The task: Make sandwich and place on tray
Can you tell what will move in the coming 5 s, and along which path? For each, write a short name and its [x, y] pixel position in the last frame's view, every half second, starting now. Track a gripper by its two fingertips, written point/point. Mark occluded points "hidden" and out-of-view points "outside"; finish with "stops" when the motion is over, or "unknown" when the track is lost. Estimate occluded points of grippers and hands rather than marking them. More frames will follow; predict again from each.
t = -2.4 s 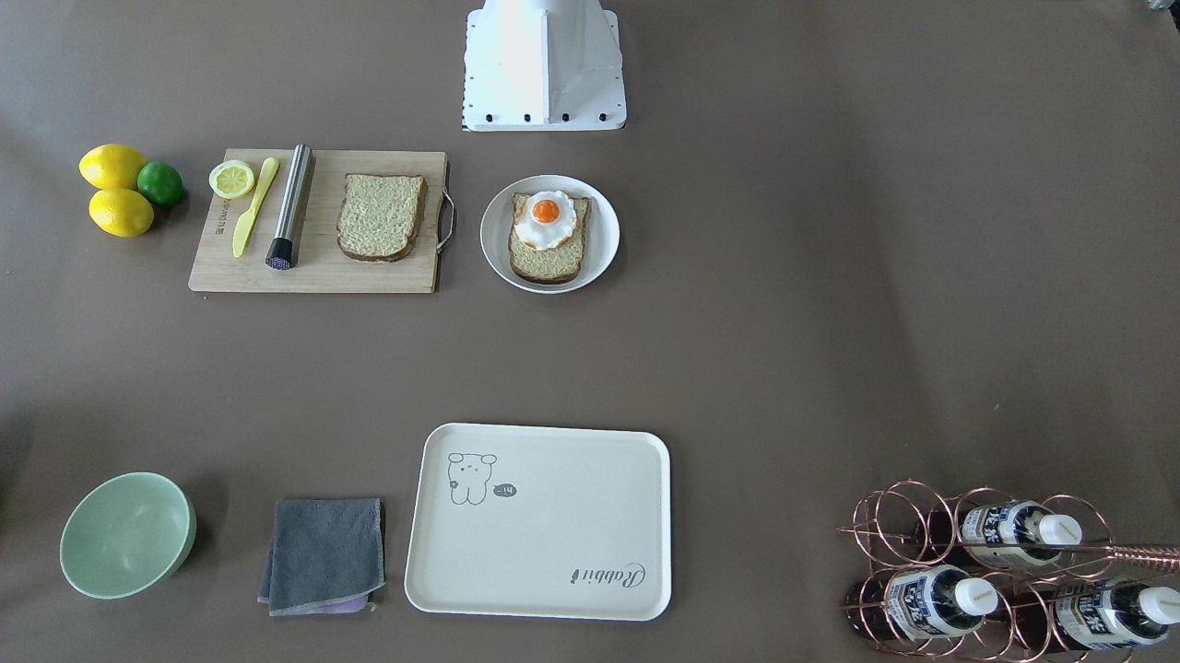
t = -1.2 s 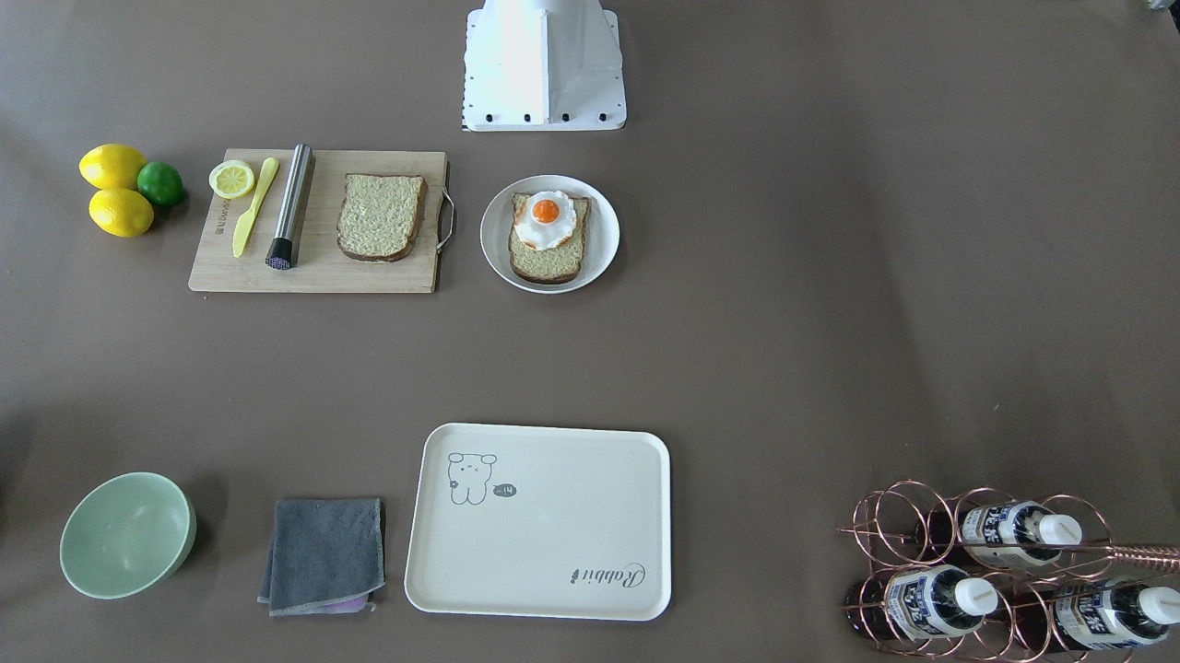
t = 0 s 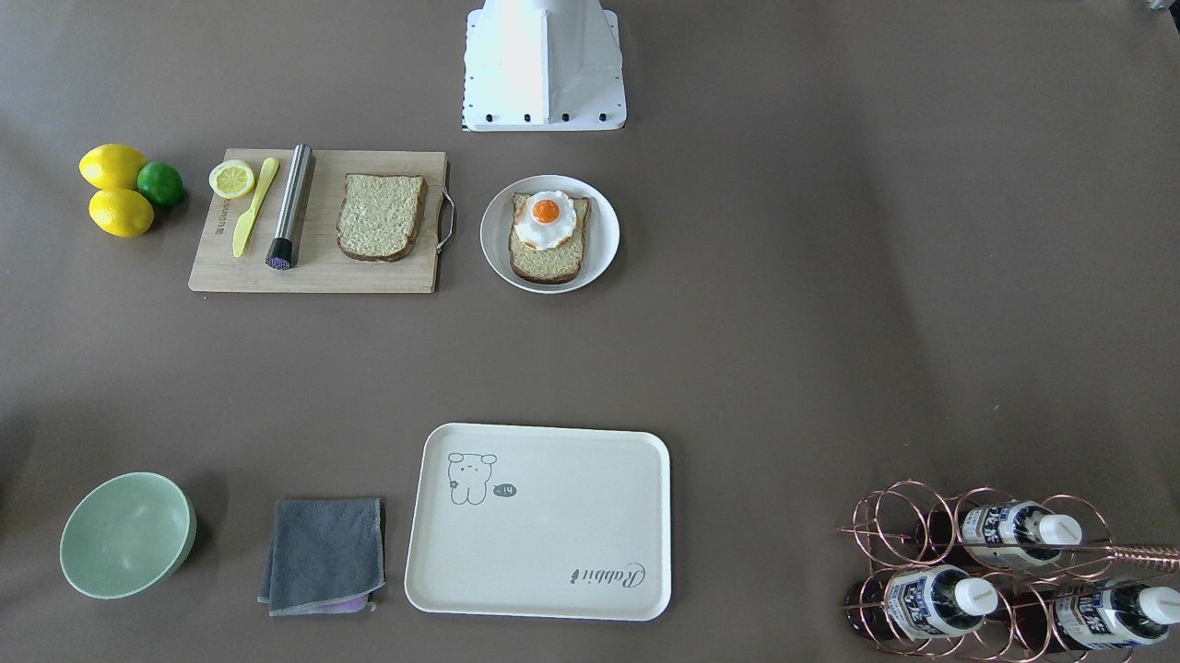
robot's left gripper: outside outside outside outside outside/[1169, 243] [1163, 270]/[1104, 250] [1138, 273]/[1081, 252] stops
robot's right gripper: outside outside outside outside [180, 244]/[112, 254] [338, 235]/[278, 241] [376, 225]/[323, 228] [375, 218]/[329, 222] [373, 220]/[330, 224] [368, 223]/[347, 225] [366, 217]/[363, 217]

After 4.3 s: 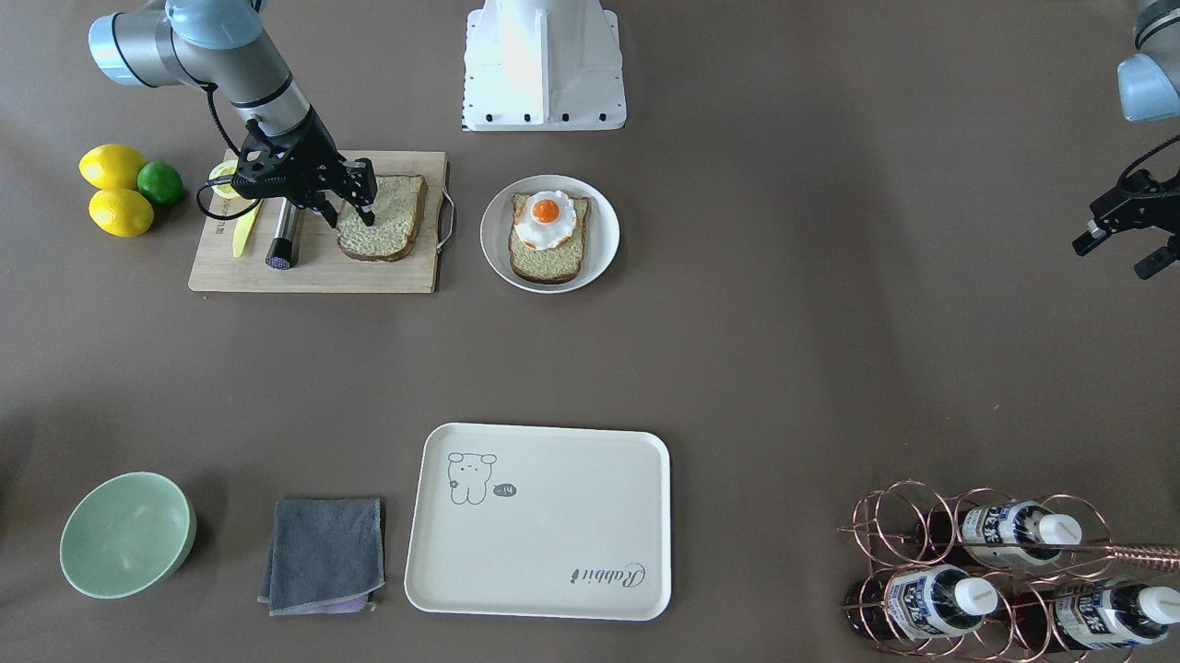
plain bread slice: [380, 215] [393, 211] [406, 207] [422, 203] [493, 201] [553, 200] [554, 208] [553, 216] stops
robot's right gripper: [370, 222]/[337, 224] [363, 223]/[361, 223] [363, 204]/[360, 204] [384, 201]/[382, 201] [478, 201]/[475, 201] [522, 196]/[520, 197] [524, 203]/[522, 203] [519, 214]/[517, 215] [516, 220]/[514, 220] [515, 224]/[513, 224] [532, 218]/[502, 224]

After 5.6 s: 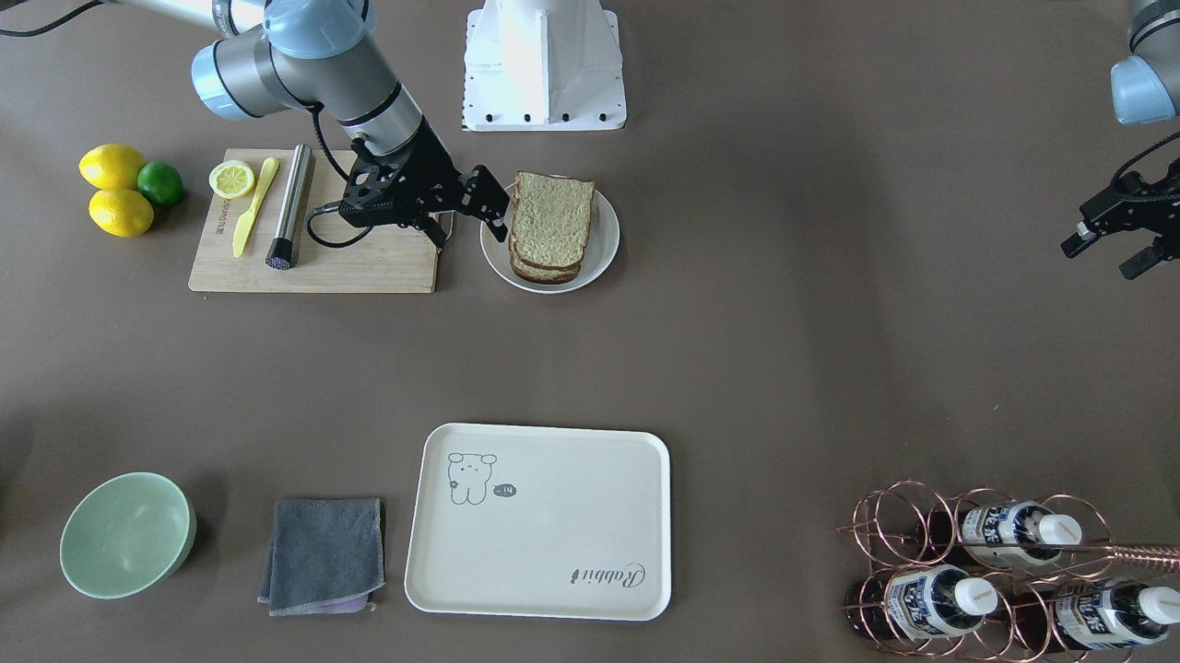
robot's left gripper: [1122, 273]/[1066, 253] [1026, 283]/[971, 266] [903, 286]/[848, 268] [794, 283]/[737, 265] [699, 260]/[643, 243] [666, 245]/[610, 226] [657, 250]/[602, 233] [649, 249]/[600, 234] [630, 245]/[605, 237] [624, 238]/[600, 230] [619, 236]/[606, 232]
robot's right gripper: [501, 237]/[445, 243] [392, 279]/[326, 280] [206, 283]/[133, 288] outside outside outside outside stops

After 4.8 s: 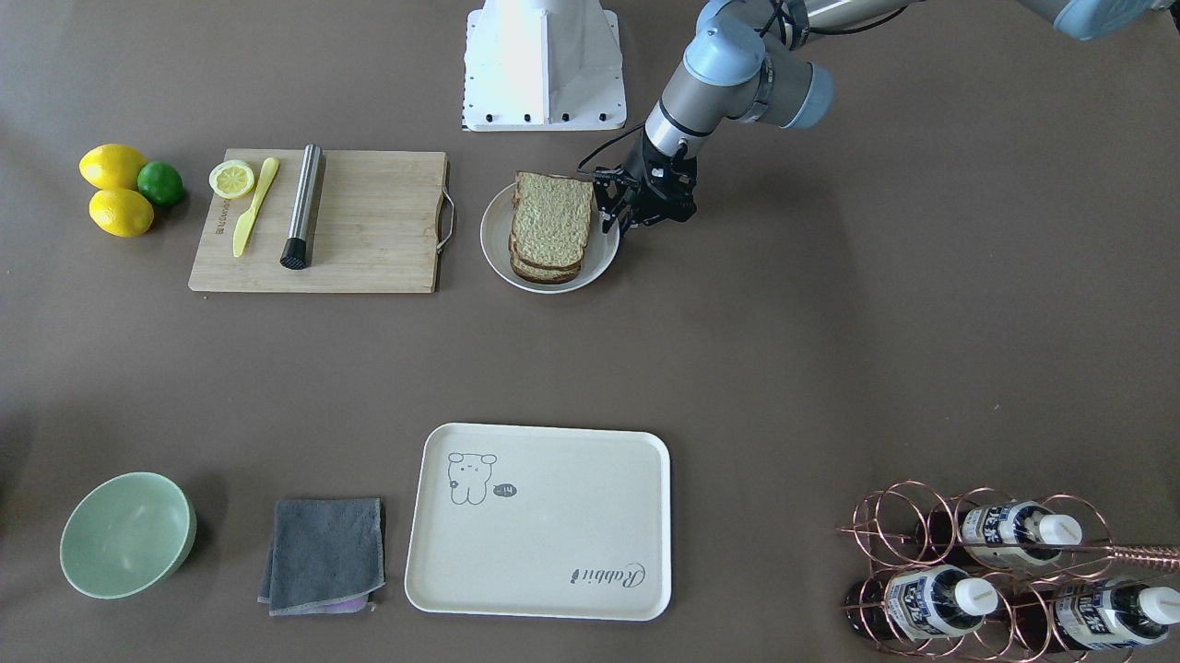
plain bread slice: [551, 221] [556, 226] [560, 230] [558, 291] [551, 391] [532, 474] [528, 516] stops
round white plate: [549, 234] [554, 239] [559, 245] [558, 304] [553, 403] [537, 485] [533, 527] [529, 532] stops
bread slice with egg topping: [548, 238] [551, 244] [555, 250] [554, 310] [549, 410] [532, 493] [528, 533] [524, 538] stops
robot's left gripper: [619, 236]/[605, 231] [615, 234]/[613, 233] [621, 239]/[619, 238] [636, 299]/[634, 299] [637, 395]/[635, 395] [620, 467]/[618, 467] [618, 510]/[616, 510] [606, 507]/[604, 507] [616, 510]/[601, 512] [690, 508]/[627, 512] [781, 376]/[715, 374]

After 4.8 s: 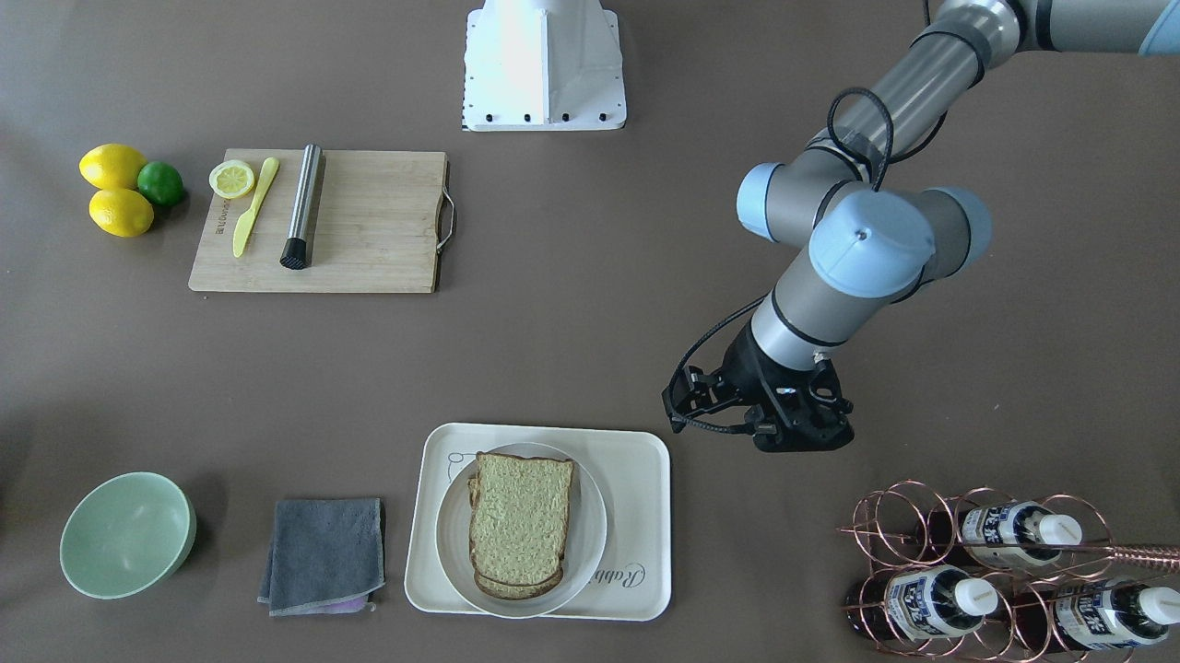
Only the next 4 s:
robot's left gripper: [747, 424]/[678, 424] [932, 300]/[865, 288] outside/[1142, 244] outside outside stops

